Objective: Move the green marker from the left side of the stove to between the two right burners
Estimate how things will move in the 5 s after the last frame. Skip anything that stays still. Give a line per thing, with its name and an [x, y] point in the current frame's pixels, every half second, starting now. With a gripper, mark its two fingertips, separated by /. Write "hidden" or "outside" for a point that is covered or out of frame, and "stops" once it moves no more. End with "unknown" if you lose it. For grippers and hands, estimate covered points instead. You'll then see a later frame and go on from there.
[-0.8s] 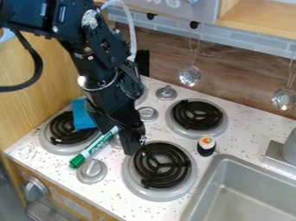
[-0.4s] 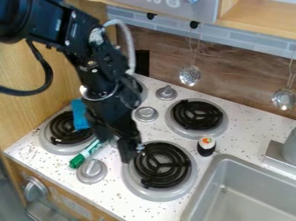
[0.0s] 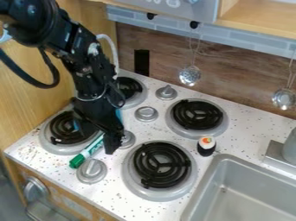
green and white marker: [94, 147] [94, 147] [94, 147] [94, 147] [94, 147] [95, 146] [94, 146] [99, 139] [112, 125] [129, 125] [143, 124]
black robot gripper: [86, 136]/[109, 153] [83, 139]/[108, 153] [81, 143]/[106, 153] [81, 146]/[106, 155] [82, 148]/[108, 158] [86, 147]/[105, 154] [86, 148]/[98, 153] [91, 140]/[104, 144] [105, 125]/[117, 128] [121, 127]/[133, 130] [136, 128]/[147, 130]

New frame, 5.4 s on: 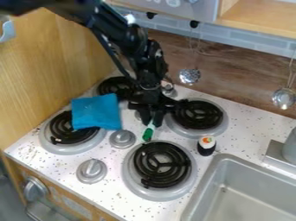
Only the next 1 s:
green and white marker: [154, 120] [160, 120] [160, 120]
black robot gripper: [146, 125]/[157, 126] [150, 125]/[168, 128] [144, 106]/[172, 110]

